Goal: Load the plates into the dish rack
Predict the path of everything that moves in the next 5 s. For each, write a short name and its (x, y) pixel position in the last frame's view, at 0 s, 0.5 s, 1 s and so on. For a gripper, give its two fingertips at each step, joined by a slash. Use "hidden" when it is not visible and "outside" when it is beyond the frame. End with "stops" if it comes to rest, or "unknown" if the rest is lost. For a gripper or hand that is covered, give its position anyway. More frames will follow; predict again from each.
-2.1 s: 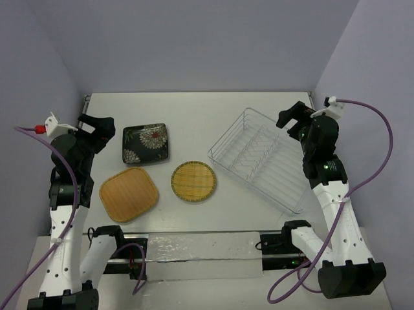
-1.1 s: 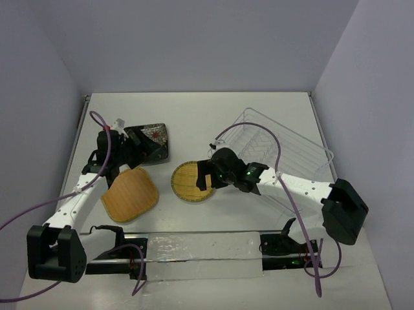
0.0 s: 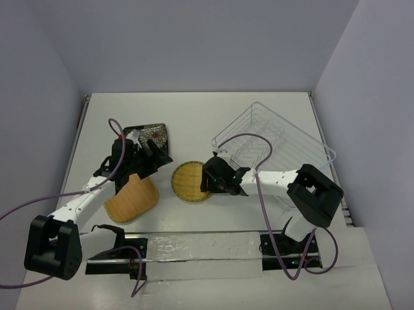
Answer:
round yellow woven plate: (193, 181) (192, 178) (195, 167) (224, 132) (271, 101) (279, 116) (278, 121) (278, 124) (282, 131) (287, 134) (287, 134)
robot's left gripper: (157, 169)/(171, 159) (154, 169)/(169, 160) (152, 166)/(167, 157) (150, 150)/(165, 140) (141, 144)/(157, 133) (119, 127)/(135, 112) (104, 115)/(119, 100) (104, 116)/(121, 105) (116, 131)/(132, 122) (121, 146)/(134, 137) (128, 144)/(134, 139)
robot's right gripper: (202, 187)/(215, 187) (203, 184)/(207, 185) (208, 162)/(209, 162) (240, 115)/(241, 115) (287, 93)/(288, 92) (283, 106)/(284, 105) (281, 110)/(282, 109) (280, 109)/(281, 109) (273, 116)/(287, 103) (277, 98)/(298, 85) (283, 99)/(306, 88)

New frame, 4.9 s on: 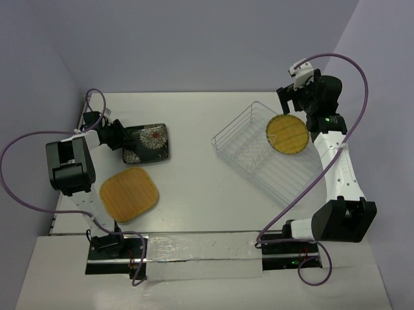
round yellow woven plate: (287, 134) (287, 134) (287, 134) (281, 131) (273, 127) stops
black floral square plate: (146, 143) (147, 143) (147, 143) (147, 143) (147, 143) (147, 143) (147, 143) (152, 141) (154, 139) (161, 128) (174, 123)
robot's left gripper: (127, 144)/(134, 139) (128, 143)/(136, 138) (119, 142)/(134, 133) (108, 130)/(125, 121) (108, 130)/(125, 121) (110, 135)/(126, 126) (123, 145)/(133, 139) (134, 143)/(134, 143) (136, 140)/(136, 140) (142, 129)/(142, 129) (153, 123)/(153, 123)
robot's right gripper: (282, 98)/(305, 86) (292, 117)/(312, 104) (296, 128)/(307, 120) (285, 118)/(287, 117) (275, 113)/(277, 110) (270, 116)/(283, 102) (270, 77)/(293, 68) (268, 76)/(291, 70) (234, 90)/(253, 82) (199, 117)/(213, 110) (191, 124)/(196, 123)

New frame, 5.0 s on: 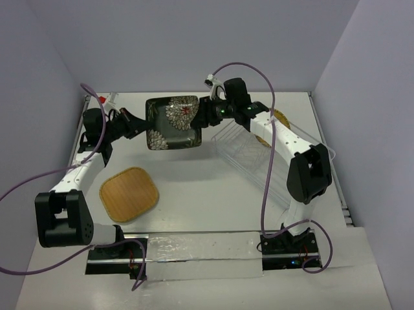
black floral square plate: (173, 123) (185, 127) (242, 88) (275, 116) (274, 123) (271, 126) (267, 130) stops
robot's left gripper: (153, 123)/(153, 123) (152, 120)/(163, 115) (126, 128)/(141, 116) (115, 141)/(131, 126) (110, 148)/(126, 132) (111, 146)/(127, 130) (110, 149)/(126, 133) (106, 157)/(121, 139) (94, 185)/(104, 163) (97, 199)/(104, 176) (106, 206)/(112, 184)
robot's right gripper: (190, 125)/(197, 123) (204, 123)/(205, 123) (261, 86)/(262, 86) (289, 108)/(290, 107) (284, 111)/(285, 110) (280, 114)/(280, 114) (274, 119)/(274, 118) (267, 120)/(279, 109) (266, 100)/(285, 87) (216, 86)/(238, 76) (156, 156)/(172, 147)

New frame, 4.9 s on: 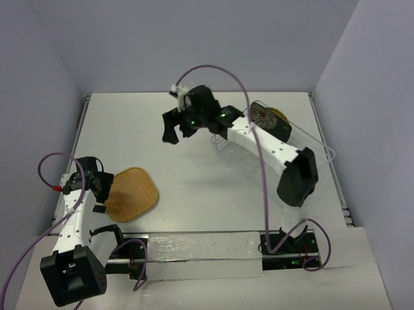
square orange bamboo plate: (129, 194) (129, 194) (128, 195) (126, 197) (138, 181) (201, 103) (252, 92) (268, 116) (268, 123) (265, 128) (264, 131)
robot's left gripper: (104, 206)/(110, 184) (108, 206)/(114, 185) (109, 204)/(115, 182) (110, 204)/(116, 183) (105, 182)/(112, 161) (95, 155)/(102, 134) (95, 153)/(105, 133) (97, 148)/(108, 128) stops
robot's right gripper: (164, 139)/(179, 129) (145, 178)/(161, 171) (139, 187)/(153, 183) (140, 191)/(145, 190) (145, 179)/(147, 178) (207, 89)/(209, 88) (264, 87)/(266, 85) (274, 109)/(275, 107) (270, 115)/(271, 114) (268, 120)/(270, 118) (265, 124)/(266, 122)

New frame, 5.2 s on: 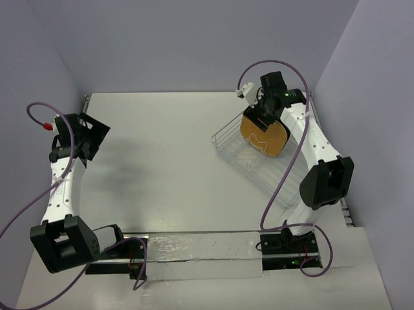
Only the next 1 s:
robot's left gripper: (97, 147)/(108, 128) (96, 144)/(107, 125) (98, 137)/(109, 120)
robot's right gripper: (260, 127)/(270, 115) (265, 101)/(286, 86) (302, 102)/(325, 115)

